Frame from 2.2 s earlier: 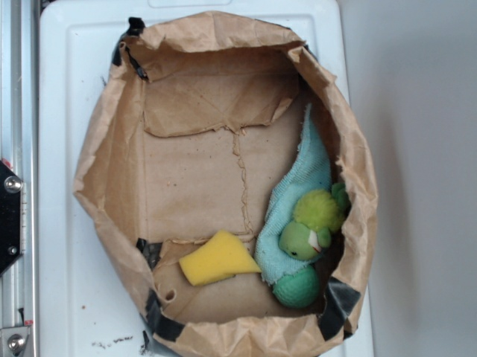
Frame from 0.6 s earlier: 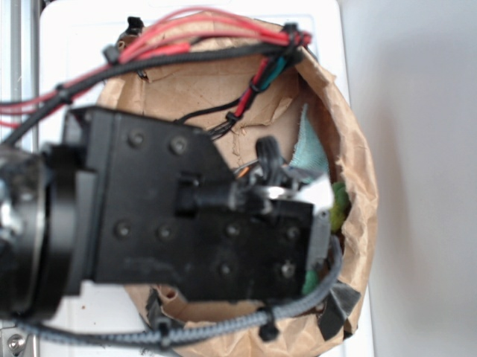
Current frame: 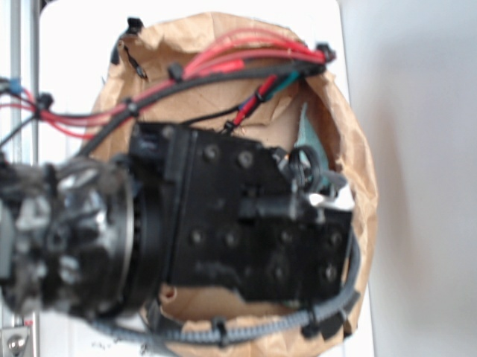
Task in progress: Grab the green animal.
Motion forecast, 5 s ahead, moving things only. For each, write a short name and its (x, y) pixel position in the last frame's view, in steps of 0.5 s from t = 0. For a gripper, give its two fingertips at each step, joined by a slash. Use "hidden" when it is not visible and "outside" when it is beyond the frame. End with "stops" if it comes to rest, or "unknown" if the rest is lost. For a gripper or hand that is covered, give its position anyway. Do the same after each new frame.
green plush animal: hidden (315, 222) (315, 222) (315, 222) (318, 221) (325, 220) (326, 220) (327, 221) (325, 222) (321, 221) (320, 221)
yellow sponge: hidden (218, 260) (218, 260) (218, 260) (223, 260) (235, 262) (237, 262) stops
green dimpled ball: (296, 286) (296, 286) (296, 286) (296, 286) (298, 286) (305, 286) (306, 286) hidden hidden (306, 286) (306, 287)
brown paper bag: (226, 186) (226, 186) (226, 186) (226, 186) (227, 187) (231, 190) (232, 190) (237, 194) (238, 195) (232, 191) (227, 187)
robot's right gripper: (226, 198)/(287, 245) (209, 190)/(269, 232) (229, 176)/(285, 219) (244, 172)/(305, 217) (278, 197)/(332, 243) (288, 219)/(347, 267) (301, 216)/(362, 266) (323, 223)/(381, 267) (333, 232)/(369, 260) (326, 233)/(344, 247) (302, 204)/(328, 225)

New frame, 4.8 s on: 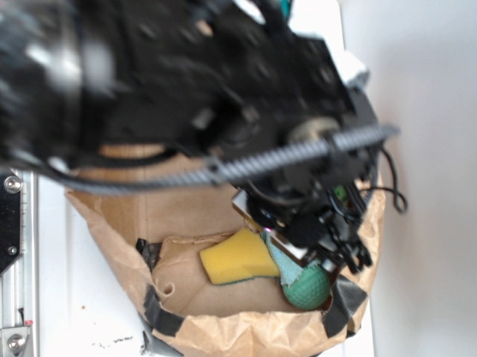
green plush animal: (320, 221) (320, 221) (321, 221) (322, 222) hidden hidden hidden (304, 222) stops
yellow sponge: (238, 258) (238, 258) (238, 258) (238, 258) hidden hidden hidden (227, 254) stops
light blue cloth: (297, 207) (297, 207) (297, 207) (297, 207) (293, 207) (291, 206) (287, 205) (281, 199) stops
green dimpled ball: (306, 287) (306, 287) hidden hidden hidden hidden hidden (277, 300) (276, 304) stops
brown paper bag: (227, 187) (227, 187) (233, 191) (239, 195) (240, 198) (240, 198) (238, 196) (233, 190) stops
robot's right gripper: (313, 217)/(332, 232) (296, 197)/(343, 233) (302, 214)/(362, 262) (331, 220)/(389, 265) (337, 223)/(382, 258) (345, 232)/(374, 253) (334, 223)/(363, 244) (320, 206)/(337, 219) (309, 196)/(328, 213) (286, 195)/(329, 231) (292, 210)/(349, 262)

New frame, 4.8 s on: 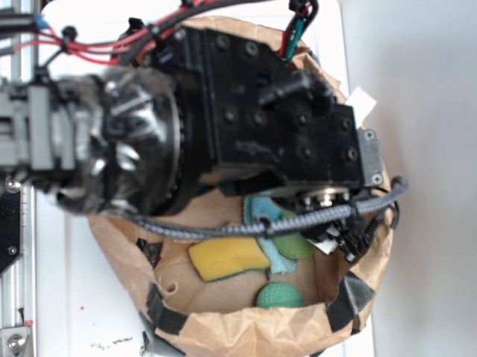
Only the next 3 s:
robot's right gripper: (292, 201)/(350, 250) (284, 228)/(336, 288) (291, 228)/(343, 289) (311, 240)/(361, 297) (321, 244)/(361, 289) (314, 251)/(348, 290) (313, 238)/(351, 281)

